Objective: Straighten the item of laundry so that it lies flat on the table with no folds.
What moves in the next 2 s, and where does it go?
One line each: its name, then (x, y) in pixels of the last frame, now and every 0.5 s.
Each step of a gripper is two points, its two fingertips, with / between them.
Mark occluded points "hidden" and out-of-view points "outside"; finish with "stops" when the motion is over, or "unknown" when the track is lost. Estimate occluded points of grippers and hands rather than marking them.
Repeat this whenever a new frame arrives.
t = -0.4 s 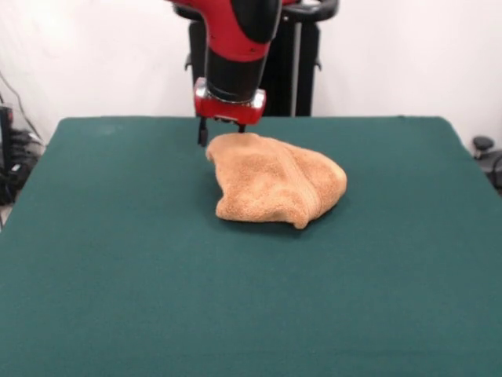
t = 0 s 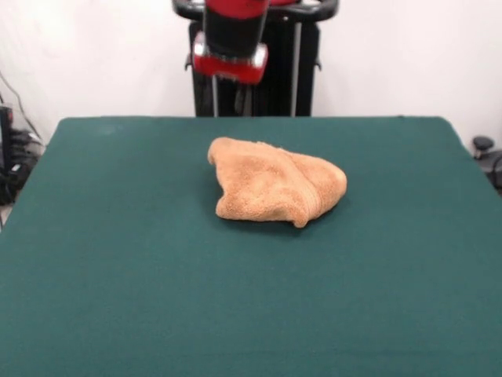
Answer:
gripper: (235, 113)/(210, 107) (235, 54)/(211, 48) (220, 91)/(197, 85) (232, 124)/(211, 120) (245, 129)/(224, 124)

